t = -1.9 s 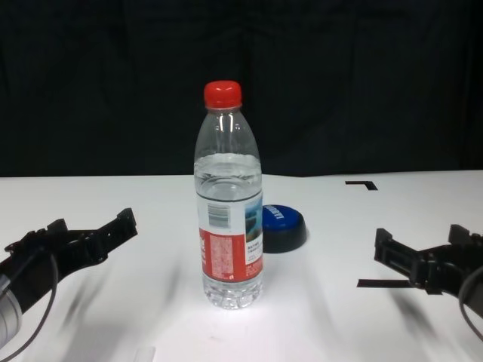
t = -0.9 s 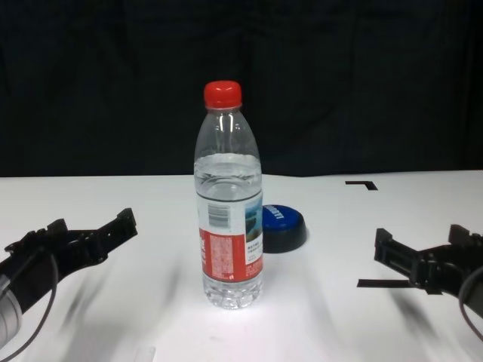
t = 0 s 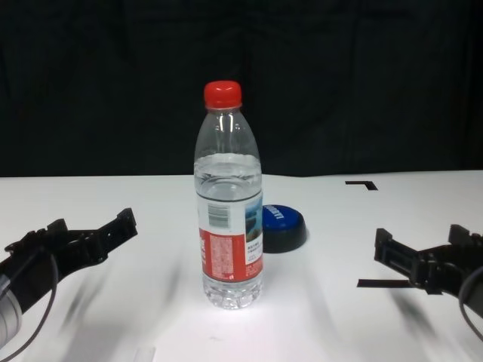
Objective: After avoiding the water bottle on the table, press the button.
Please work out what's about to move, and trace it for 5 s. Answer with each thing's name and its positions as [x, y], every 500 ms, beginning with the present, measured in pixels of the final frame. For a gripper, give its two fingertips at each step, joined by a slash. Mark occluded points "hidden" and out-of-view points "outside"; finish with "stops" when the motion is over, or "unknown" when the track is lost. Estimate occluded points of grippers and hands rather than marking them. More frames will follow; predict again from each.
robot's left gripper: [35, 203]/[104, 209] [45, 193]/[114, 202] [51, 181]/[119, 196] [38, 177]/[108, 196] [26, 185]/[100, 205] [20, 198]/[97, 218] [42, 208]/[118, 230] [81, 208]/[152, 233] [97, 199]/[164, 224] [104, 194]/[169, 219] [110, 191]/[175, 216]

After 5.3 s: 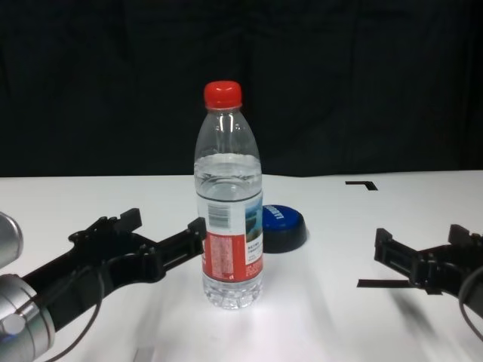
robot's left gripper: [115, 189]/[179, 214] [122, 186]/[186, 211] [129, 185]/[192, 209] [136, 183]/[198, 207] [139, 181]/[201, 205] [134, 181]/[196, 206] [113, 184]/[177, 209] [83, 186]/[152, 211] [43, 188]/[116, 212] [9, 198]/[86, 220] outside/[76, 229]

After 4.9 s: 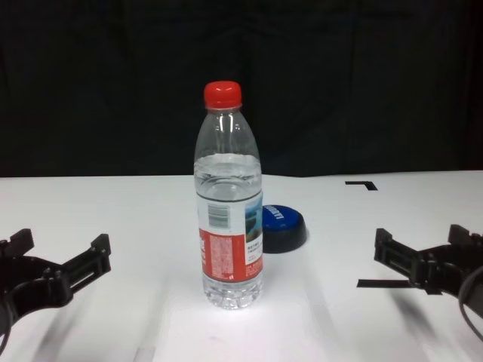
robot's left gripper: outside/[77, 229] outside/[74, 221] [1, 175]/[73, 200] [12, 157]/[79, 183] [30, 147]/[91, 174] [48, 141]/[105, 168] [70, 134]/[124, 160] [89, 131]/[141, 158] [107, 130]/[157, 156] [122, 128]/[171, 154] [134, 126]/[182, 152]

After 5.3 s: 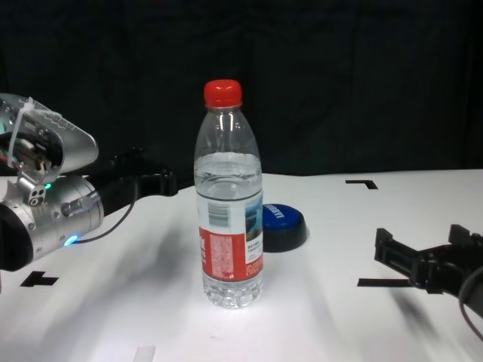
robot's left gripper: [141, 126]/[189, 151] [153, 125]/[199, 150] [160, 125]/[206, 150] [157, 123]/[204, 148] [142, 120]/[189, 145] [113, 116]/[163, 141] [84, 116]/[139, 142] [62, 122]/[121, 149] [41, 126]/[105, 153] [23, 133]/[92, 160] [2, 144]/[76, 170]

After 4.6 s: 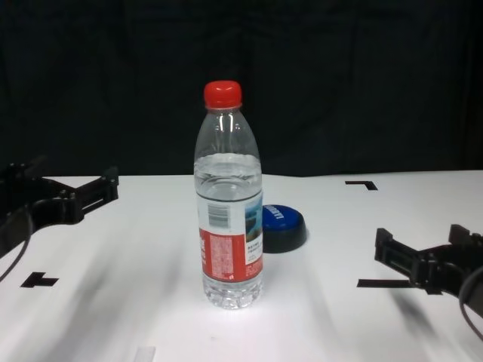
robot's left gripper: [19, 136]/[89, 162] outside/[72, 172] outside/[59, 182] outside/[56, 193] outside/[55, 203] outside/[56, 210] outside/[60, 210] stops
robot's right gripper: [380, 220]/[450, 218] [380, 220]/[450, 218] [380, 220]/[450, 218] [380, 220]/[450, 218] [380, 220]/[450, 218] [380, 220]/[450, 218] [380, 220]/[450, 218] [380, 220]/[450, 218] [380, 220]/[450, 218] [379, 211]/[450, 209] [378, 182]/[447, 176]

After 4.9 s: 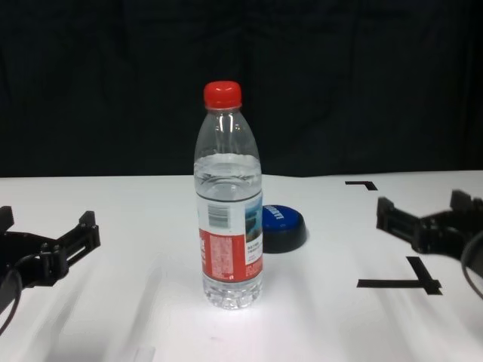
robot's right gripper: [379, 188]/[448, 183] [372, 161]/[440, 152] [360, 147]/[425, 136] [345, 145]/[407, 133] [335, 142]/[394, 129] [328, 140]/[385, 127] [319, 143]/[374, 129] [307, 144]/[361, 129] [299, 146]/[352, 132] [291, 150]/[344, 136] [284, 154]/[336, 140]

